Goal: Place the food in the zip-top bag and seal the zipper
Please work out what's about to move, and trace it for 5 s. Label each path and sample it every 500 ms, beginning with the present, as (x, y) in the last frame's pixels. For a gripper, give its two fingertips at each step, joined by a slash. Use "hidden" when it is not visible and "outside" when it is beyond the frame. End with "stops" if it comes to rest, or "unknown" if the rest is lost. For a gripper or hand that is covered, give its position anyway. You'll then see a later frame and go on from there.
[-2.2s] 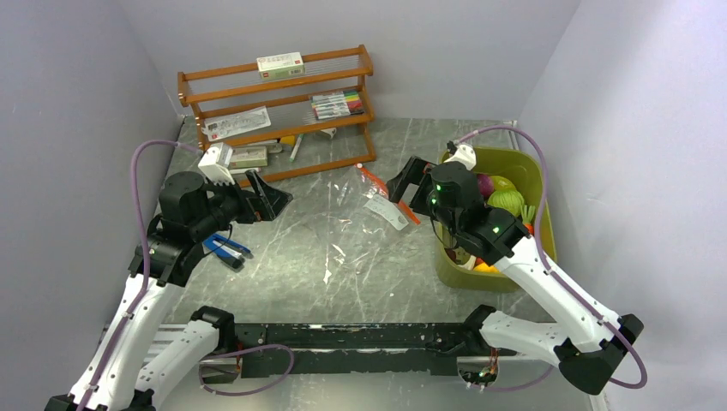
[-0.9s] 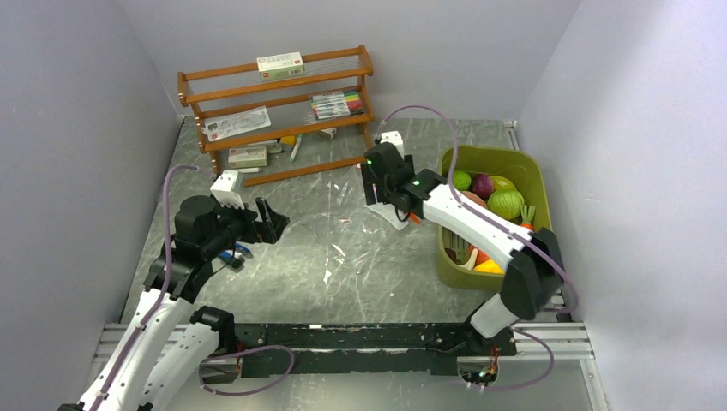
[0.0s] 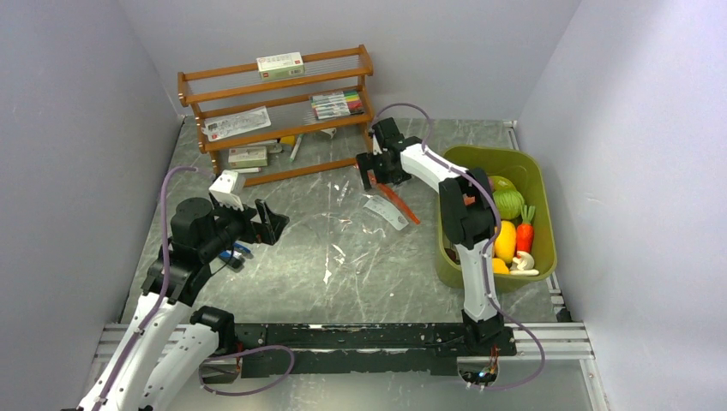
clear zip-top bag with orange zipper: (358, 220) (347, 227) (340, 232) (339, 232) (335, 235) (333, 232) (333, 218) (326, 211) (325, 215) (327, 219) (325, 223)
robot's left gripper: (256, 210)/(287, 217) (256, 210)/(287, 217) (256, 210)/(287, 217) (256, 210)/(287, 217) (256, 210)/(287, 217) (256, 210)/(286, 216) (261, 201)/(286, 202) (283, 188)/(298, 182) (298, 196)/(310, 189) (293, 196)/(303, 191) (297, 199)/(298, 199)
robot's right gripper: (365, 190)/(393, 183) (364, 197)/(373, 195) (358, 206)/(371, 204) (354, 205)/(372, 201) (357, 210)/(362, 210) (357, 203)/(358, 203) (346, 188)/(347, 188) (329, 187)/(330, 186) (314, 203)/(315, 202) (305, 211)/(305, 210) (297, 222)/(300, 218)

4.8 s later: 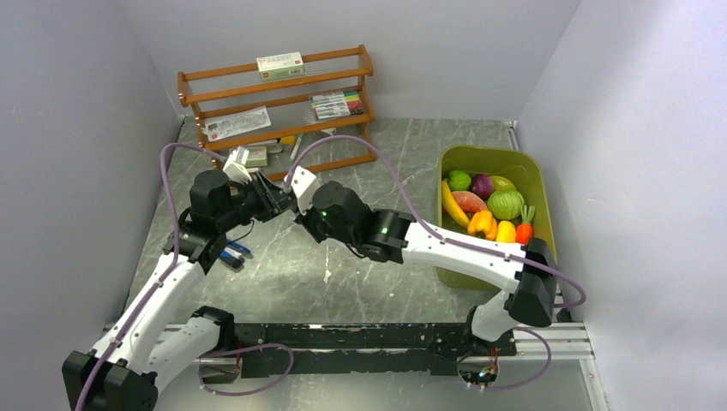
clear zip-top bag with orange zipper: (325, 221) (325, 227) (325, 231) (325, 234) (323, 229) (340, 209) (338, 209) (331, 208) (322, 200) (317, 199) (308, 204)
robot's left gripper: (296, 198)/(299, 196) (297, 202)/(299, 201) (298, 205)/(300, 204) (298, 207)/(300, 206) (298, 203)/(300, 202) (296, 194)/(312, 193) (302, 193)/(316, 192) (312, 192)/(324, 191) (296, 198)/(310, 195) (306, 196)/(319, 193) (293, 182)/(295, 182)
robot's right gripper: (300, 217)/(301, 216) (289, 219)/(302, 207) (311, 208)/(329, 196) (317, 209)/(333, 197) (342, 193)/(344, 193) (346, 187)/(347, 187) (339, 180)/(341, 180) (332, 180)/(333, 180) (330, 178)/(331, 178) (319, 184)/(320, 184) (340, 186)/(341, 186)

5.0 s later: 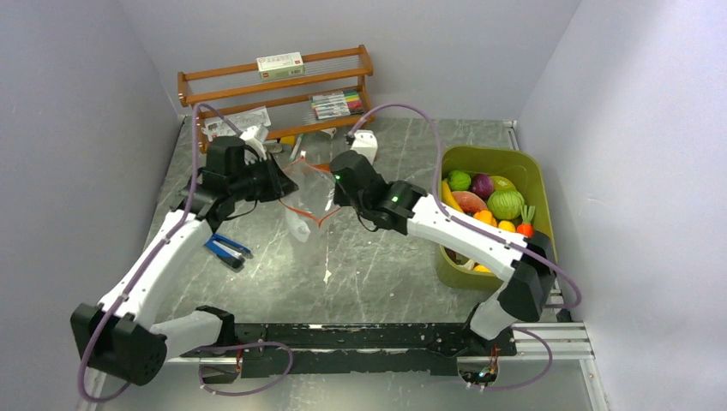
clear zip-top bag with orange zipper: (308, 203) (310, 213) (311, 219) (313, 220) (316, 218) (315, 216) (312, 213) (308, 209) (304, 202) (300, 197) (298, 204)
robot's left gripper: (295, 187)/(298, 187) (292, 194)/(298, 194) (292, 206)/(304, 206) (293, 205)/(309, 205) (298, 205)/(308, 205) (298, 199)/(300, 199) (298, 201)/(312, 201) (302, 199)/(304, 199) (297, 197)/(299, 197) (293, 188)/(295, 188) (291, 204)/(293, 204)
robot's right gripper: (337, 185)/(338, 185) (342, 198)/(343, 198) (338, 201)/(339, 201) (338, 201)/(339, 201) (338, 201)/(339, 201) (335, 201)/(336, 201) (331, 199)/(333, 199) (328, 200)/(336, 200) (326, 189)/(352, 190) (390, 164)/(418, 167) (464, 177)/(491, 186)

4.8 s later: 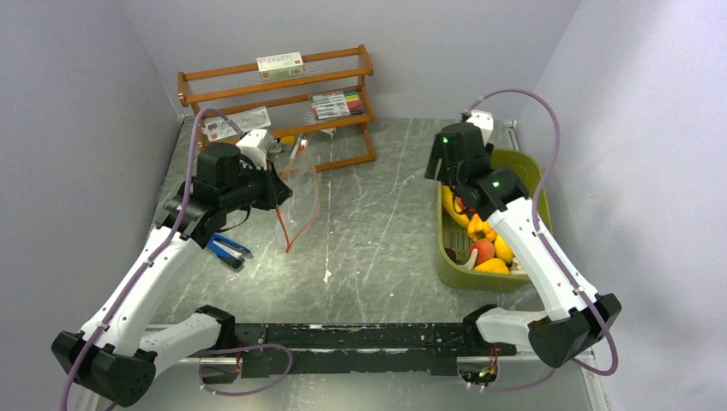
clear zip-top bag with orange zipper: (298, 198) (299, 214) (299, 222) (299, 226) (300, 225) stops
robot's left gripper: (290, 191)/(292, 192) (292, 206)/(294, 207) (294, 210)/(296, 211) (294, 210)/(296, 211) (293, 200)/(296, 200) (295, 199)/(297, 199) (291, 201)/(304, 204) (298, 202)/(300, 202) (296, 189)/(298, 189) (294, 194)/(300, 195) (299, 204)/(301, 205)
robot's right gripper: (436, 165)/(464, 171) (478, 196)/(505, 205) (475, 208)/(500, 218) (475, 220)/(498, 229) (476, 219)/(497, 227) (483, 209)/(497, 215) (475, 214)/(503, 228) (477, 222)/(493, 230) (483, 211)/(496, 217) (473, 214)/(503, 230) (473, 219)/(493, 230)

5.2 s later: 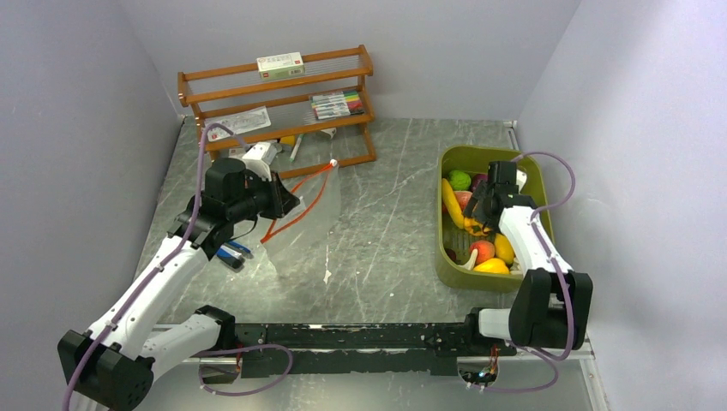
clear zip-top bag with orange zipper: (302, 219) (306, 213) (306, 214) (305, 217) (303, 219) (299, 217) (299, 216) (299, 216) (304, 199) (312, 175) (315, 190)
yellow bell pepper: (478, 224) (476, 201) (371, 167) (316, 184) (319, 193) (318, 201) (300, 214) (283, 227) (297, 217) (321, 201) (327, 216)
robot's left gripper: (297, 200)/(299, 200) (299, 189)/(301, 189) (300, 190)/(302, 190) (303, 196)/(305, 196) (303, 197)/(305, 197) (302, 196)/(304, 196) (302, 196)/(304, 196) (302, 196)/(304, 196) (302, 196)/(304, 196) (292, 179)/(295, 179) (283, 175)/(285, 175)
robot's right gripper: (472, 216)/(492, 226) (474, 184)/(496, 195) (379, 166)/(400, 171) (308, 185)/(327, 189) (315, 195)/(335, 201) (315, 198)/(336, 204) (307, 199)/(336, 208) (316, 196)/(339, 203) (326, 209)/(342, 214) (323, 184)/(325, 184) (332, 187)/(333, 187)

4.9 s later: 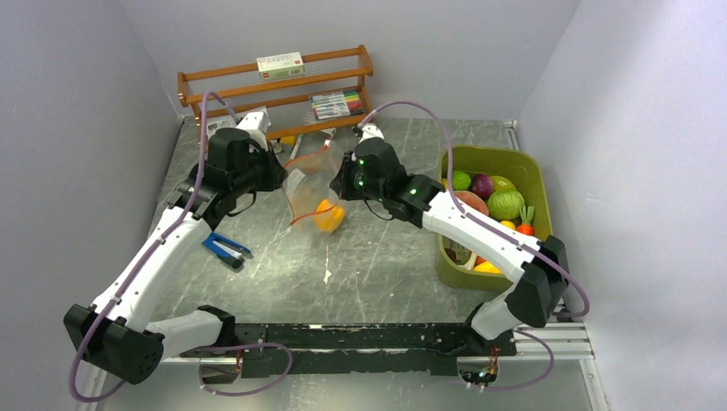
clear zip-top bag with orange zipper: (315, 190) (316, 197) (317, 199) (305, 195) (302, 210) stops
yellow bell pepper: (328, 216) (319, 222) (321, 225) (302, 223) (289, 230) stops
robot's left gripper: (284, 172)/(287, 172) (282, 182)/(286, 182) (296, 187)/(310, 189) (290, 168)/(293, 169) (296, 194)/(298, 194) (304, 193)/(307, 193) (306, 193)/(308, 193) stops
robot's right gripper: (332, 184)/(333, 184) (333, 190)/(335, 190) (321, 188)/(323, 187) (320, 189)/(320, 188) (337, 205)/(343, 205) (346, 186)/(366, 187) (423, 158)/(447, 162) (470, 166)/(492, 171) (464, 184)/(480, 185) (448, 190)/(463, 190) (443, 195)/(459, 196)

